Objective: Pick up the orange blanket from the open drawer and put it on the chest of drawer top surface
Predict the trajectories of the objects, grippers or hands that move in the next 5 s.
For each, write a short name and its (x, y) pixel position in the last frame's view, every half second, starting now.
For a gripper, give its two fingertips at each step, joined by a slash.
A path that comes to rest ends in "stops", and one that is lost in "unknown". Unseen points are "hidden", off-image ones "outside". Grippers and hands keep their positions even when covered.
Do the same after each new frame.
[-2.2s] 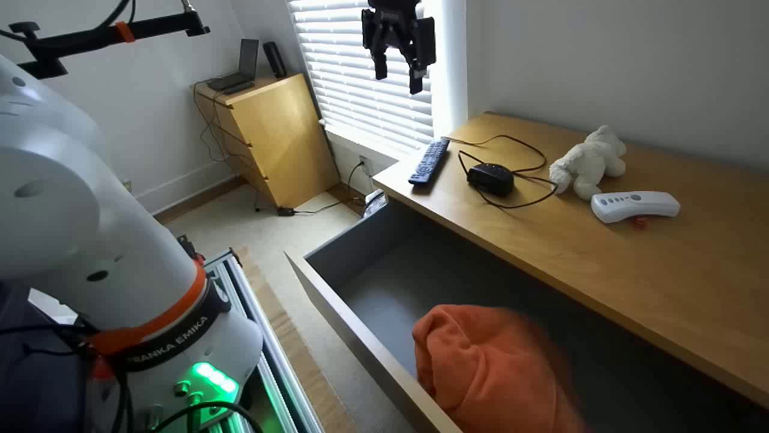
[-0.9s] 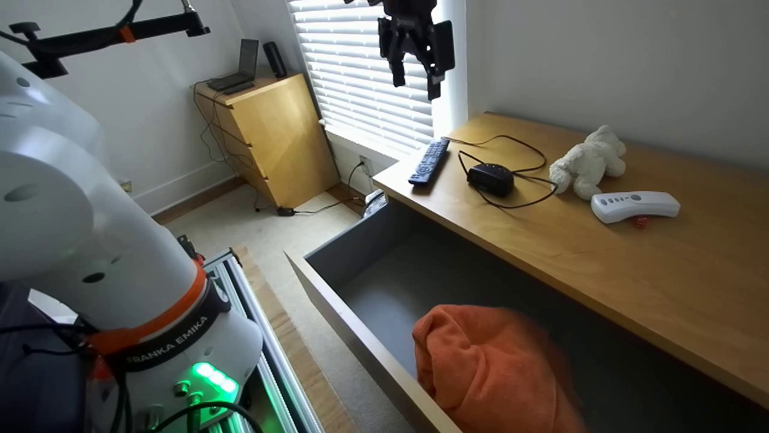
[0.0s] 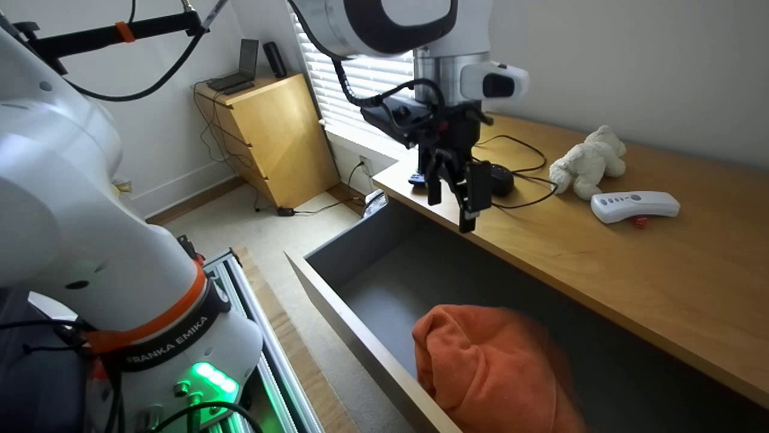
orange blanket: (495, 373) (495, 373) (495, 373) (495, 373) (495, 373) (495, 373) (495, 375) (502, 378) (515, 380) (521, 381) (509, 376)
gripper: (467, 230)/(435, 206) (477, 297)/(448, 260) (482, 315)/(453, 275) (478, 315)/(450, 276) (457, 330)/(431, 295) (466, 331)/(436, 306) (470, 357)/(438, 334) (478, 382)/(443, 359) (508, 379)/(470, 360) (501, 388)/(479, 375) (480, 373)/(474, 369)

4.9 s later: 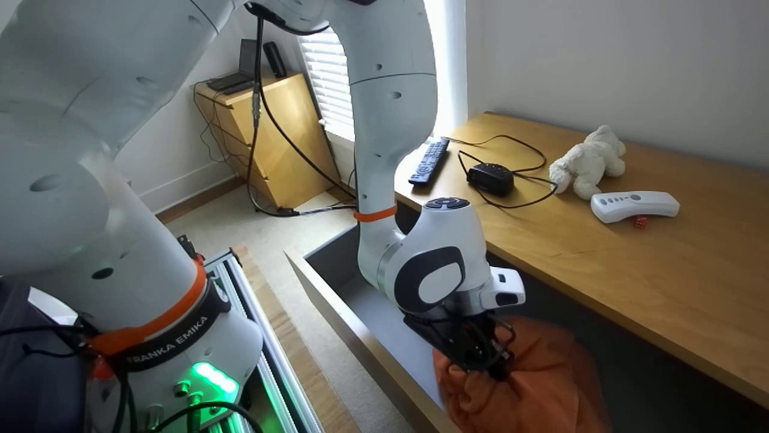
orange blanket: (519, 380) (483, 365) (478, 350) (483, 329) (498, 304) (525, 285) (529, 280) (581, 223) (639, 159) (654, 142) (655, 143)
gripper: (489, 379)/(481, 373) (449, 353)/(447, 352) (452, 326)/(452, 326) (477, 290)/(476, 290) (499, 253)/(498, 253) (524, 220)/(524, 220) (525, 218)/(525, 218) (581, 134)/(581, 134) outside outside outside

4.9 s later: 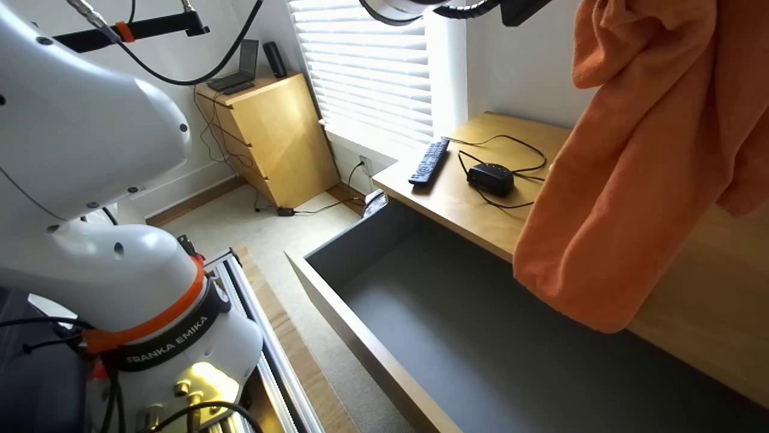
orange blanket: (652, 142) (668, 152) (684, 162) (689, 167) (684, 164) (685, 176) (687, 199) (687, 216) stops
gripper: outside outside outside outside outside (761, 39)/(748, 43) outside/(702, 29) (760, 66)/(673, 68) (679, 133)/(610, 114) (659, 103)/(589, 89) (662, 70)/(585, 69)

